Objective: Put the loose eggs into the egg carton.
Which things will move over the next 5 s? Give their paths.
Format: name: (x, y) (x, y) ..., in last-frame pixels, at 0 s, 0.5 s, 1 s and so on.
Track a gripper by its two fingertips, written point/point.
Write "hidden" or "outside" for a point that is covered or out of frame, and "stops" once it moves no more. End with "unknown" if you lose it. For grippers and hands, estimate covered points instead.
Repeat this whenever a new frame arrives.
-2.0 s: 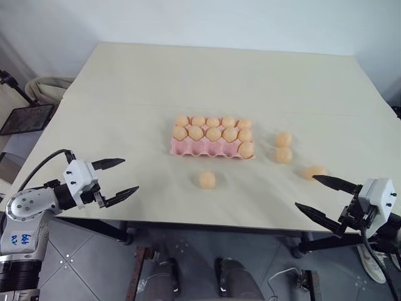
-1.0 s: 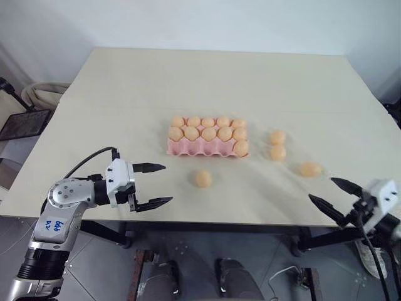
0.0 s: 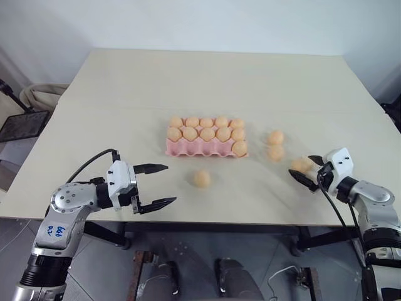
beige egg: (302, 165) (280, 153) (249, 145) (242, 146) (235, 147) (229, 147) (228, 147) (228, 147) (227, 147) (227, 147) (233, 147)
beige egg: (276, 152) (275, 153) hidden hidden (286, 156) (282, 154) (281, 154) (280, 153) (252, 150) (209, 145) (215, 146)
beige egg: (276, 138) (276, 138) (277, 138) (281, 139) (286, 140) (282, 139) (282, 139) (281, 139) (280, 138) (281, 137) (287, 140)
left gripper: (169, 167)/(177, 198) (160, 165)/(171, 194) (158, 162)/(169, 191) (161, 160)/(172, 189) (164, 158)/(174, 187) (168, 154)/(178, 181) (167, 154)/(178, 181) (163, 155)/(175, 182) (159, 156)/(172, 182) (155, 156)/(169, 181) (157, 152)/(170, 178)
right gripper: (308, 157)/(288, 169) (275, 145)/(264, 157) (250, 139)/(241, 151) (273, 145)/(258, 159) (295, 152)/(275, 166) (320, 169)/(295, 182) (299, 154)/(277, 165) (287, 150)/(269, 156) (259, 143)/(242, 153) (217, 132)/(200, 149) (291, 152)/(271, 176)

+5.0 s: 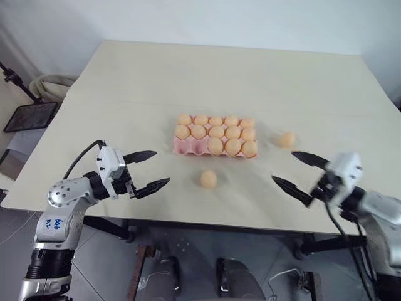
beige egg: (233, 147) (227, 147) (227, 147) (225, 146) hidden hidden (228, 147) (227, 147) (232, 147) stops
beige egg: (215, 146) (210, 146) (210, 146) (207, 145) (203, 145) (200, 145) (211, 146) (209, 146) (215, 146) stops
beige egg: (287, 140) (279, 138) (281, 138) (276, 137) (231, 137) (182, 144) (194, 145) (192, 145) (198, 145) stops
beige egg: (209, 179) (204, 179) (204, 179) (202, 179) (200, 180) (199, 180) (204, 180) (204, 179) (209, 179) (208, 176) (193, 160)
left gripper: (157, 152)/(170, 178) (160, 151)/(172, 177) (159, 151)/(170, 177) (154, 152)/(169, 179) (146, 156)/(162, 181) (137, 160)/(154, 182) (145, 161)/(160, 185) (146, 166)/(159, 190) (188, 166)/(198, 192) (205, 167)/(215, 188) (188, 154)/(195, 165)
right gripper: (291, 152)/(271, 176) (327, 167)/(303, 187) (295, 131)/(273, 142) (283, 132)/(266, 139) (237, 131)/(222, 141) (186, 135)/(174, 149) (237, 151)/(228, 179) (289, 169)/(274, 195) (299, 168)/(283, 194) (297, 170)/(279, 196) (285, 171)/(270, 198)

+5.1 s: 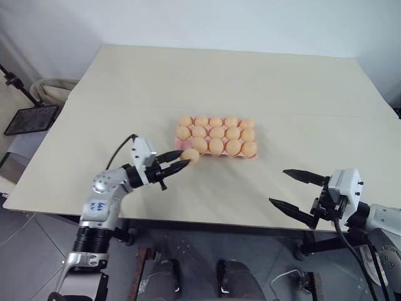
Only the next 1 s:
beige egg: (190, 157) (185, 150) (186, 145)
left gripper: (184, 151)/(191, 160) (179, 140)/(189, 153) (179, 131)/(191, 147)

